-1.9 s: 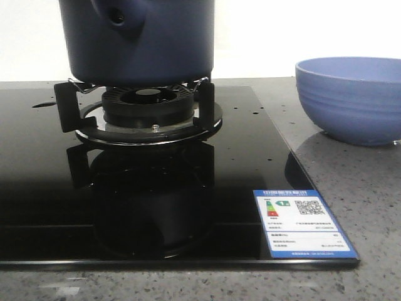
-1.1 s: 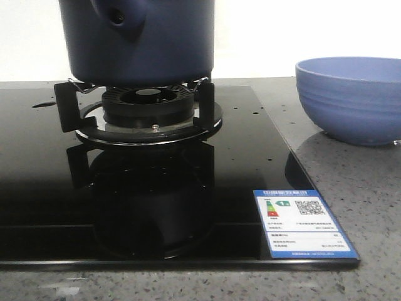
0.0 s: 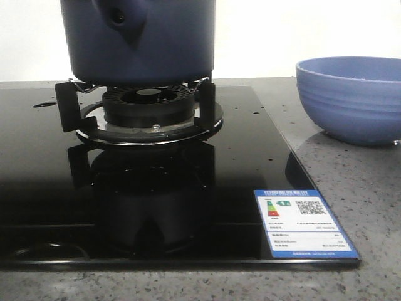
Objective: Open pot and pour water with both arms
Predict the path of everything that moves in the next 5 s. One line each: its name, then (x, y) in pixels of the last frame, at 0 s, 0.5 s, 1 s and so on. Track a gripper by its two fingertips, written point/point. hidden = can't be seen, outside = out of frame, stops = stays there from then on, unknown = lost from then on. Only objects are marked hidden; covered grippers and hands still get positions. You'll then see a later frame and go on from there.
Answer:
light blue ribbed bowl: (360, 100) (360, 98) (355, 73) (329, 0) hidden hidden hidden hidden hidden hidden hidden

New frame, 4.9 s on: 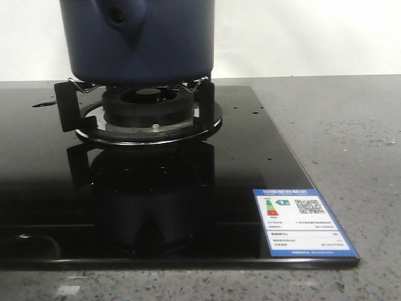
light blue ribbed bowl: hidden hidden hidden hidden (348, 64) (347, 94) stops
right black gripper: outside outside outside outside (396, 55)/(400, 58) (390, 84)/(400, 87) (382, 85)/(400, 89) outside outside outside outside

